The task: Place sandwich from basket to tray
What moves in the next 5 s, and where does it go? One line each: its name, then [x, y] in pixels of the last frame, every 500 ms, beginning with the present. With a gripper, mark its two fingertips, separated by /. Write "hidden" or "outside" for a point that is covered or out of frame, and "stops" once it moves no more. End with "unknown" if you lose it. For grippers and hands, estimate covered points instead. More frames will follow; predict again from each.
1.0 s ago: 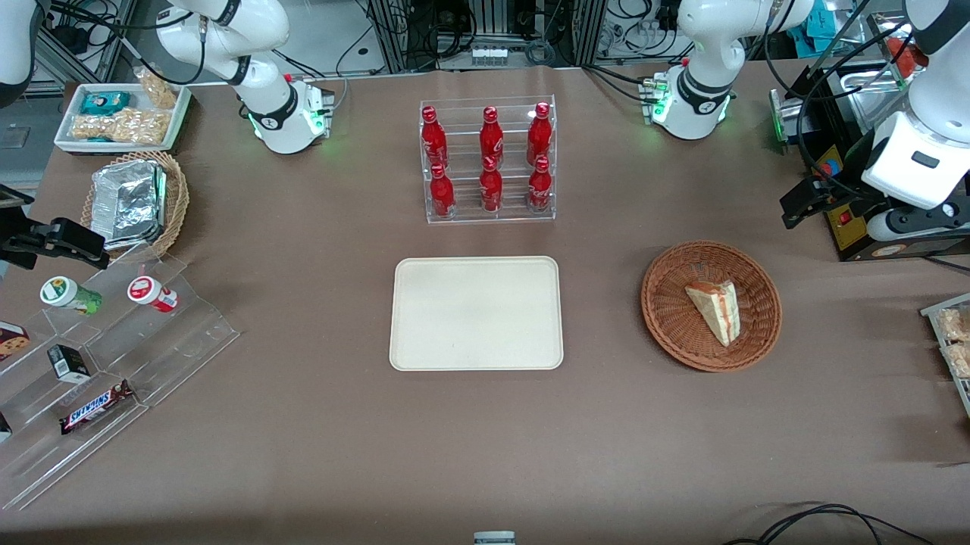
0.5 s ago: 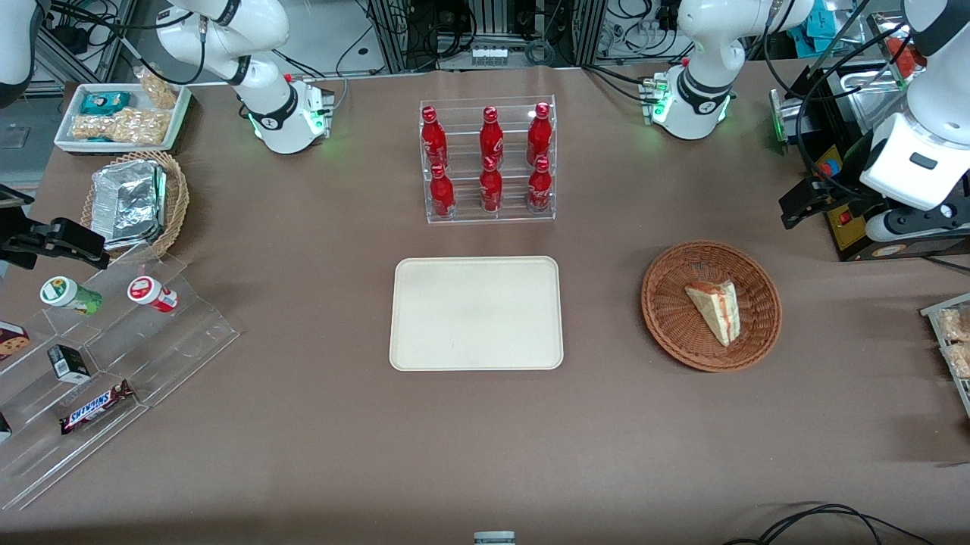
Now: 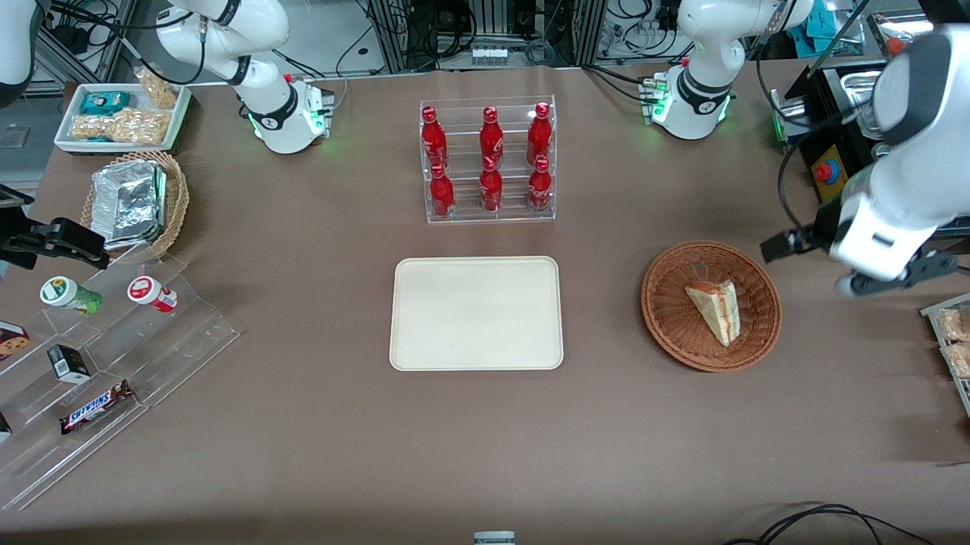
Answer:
triangular sandwich: [715, 310] [715, 310] [715, 310] [715, 310] [715, 310] [715, 310] [727, 298] [618, 289] [535, 301] [485, 318] [484, 319]
gripper: [768, 256]/[822, 241] [735, 303]/[778, 284] [720, 300]/[756, 280] [719, 308]/[753, 287] [708, 308]/[741, 288] [707, 304]/[725, 293] [731, 293]/[738, 289] [623, 264]/[631, 262] [513, 294]/[520, 293] [482, 304]/[489, 304] [478, 305]/[485, 304]

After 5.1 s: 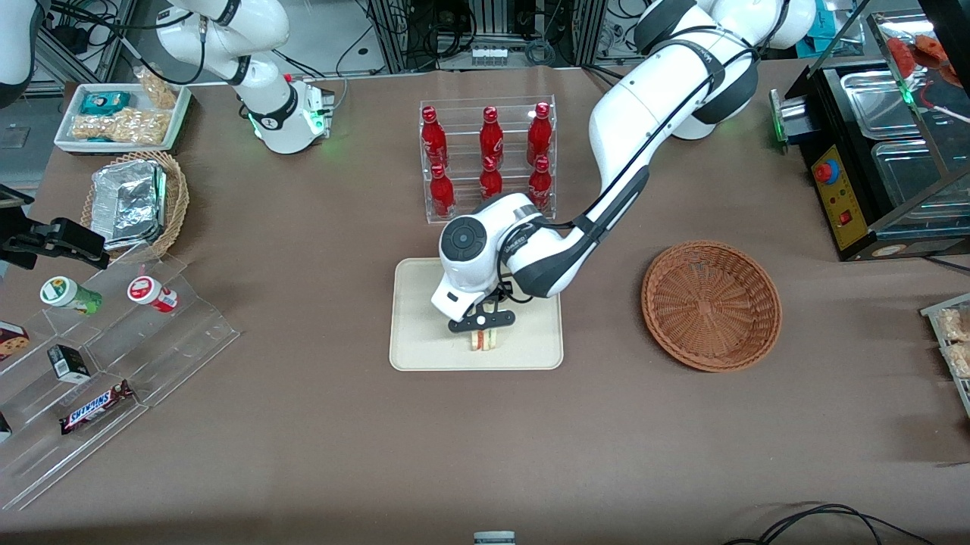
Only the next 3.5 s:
gripper: [479, 306]/[486, 305] [467, 309]/[500, 301] [491, 309]/[535, 294] [619, 305]/[670, 289] [760, 273]/[813, 256] [824, 241]/[881, 226] [791, 204]/[854, 196] [785, 192]/[848, 185]

